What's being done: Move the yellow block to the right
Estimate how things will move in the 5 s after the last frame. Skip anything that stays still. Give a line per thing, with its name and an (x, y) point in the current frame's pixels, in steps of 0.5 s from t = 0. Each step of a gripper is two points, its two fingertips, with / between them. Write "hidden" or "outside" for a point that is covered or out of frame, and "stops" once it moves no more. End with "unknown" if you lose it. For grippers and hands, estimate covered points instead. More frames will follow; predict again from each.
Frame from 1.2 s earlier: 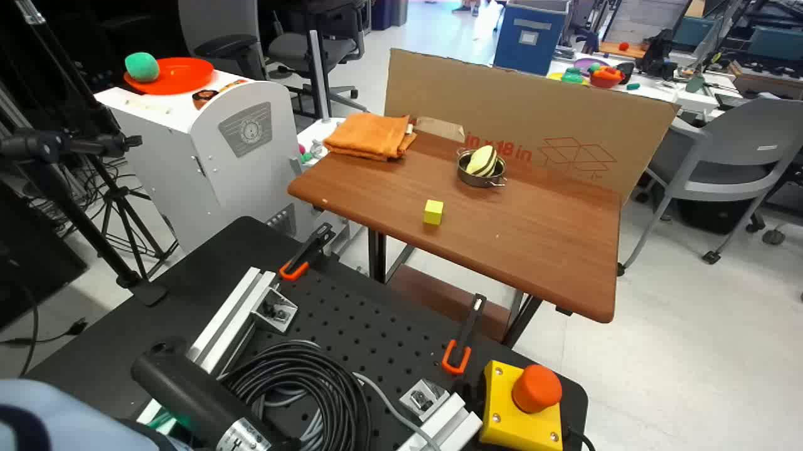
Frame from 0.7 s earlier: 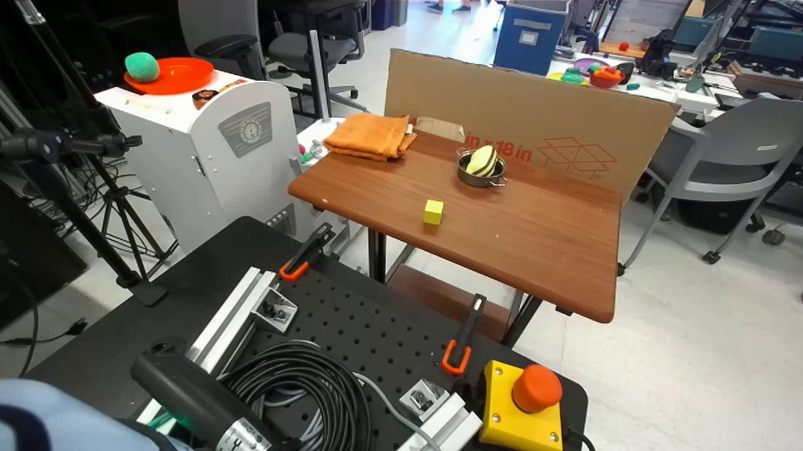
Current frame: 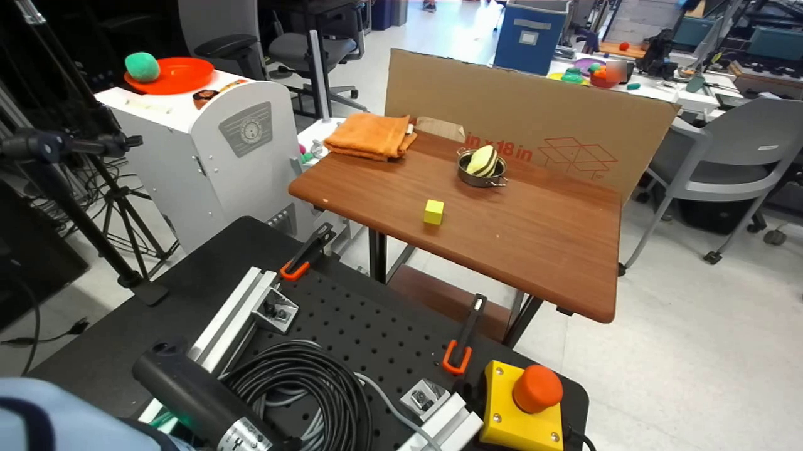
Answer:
yellow block: (433, 213) (433, 213) (433, 213) (433, 213) (433, 213) (450, 211) (502, 207) (554, 202) (582, 207) (574, 226) (567, 244)
gripper: (685, 8)/outside (506, 134)/(429, 116) (467, 192)/(406, 180) (459, 223)/(404, 213) (458, 218)/(408, 210) (449, 213)/(415, 207) (447, 211)/(431, 208) (543, 186)/(525, 182) (600, 228)/(579, 221) (591, 262)/(571, 254) (574, 237)/(531, 214)

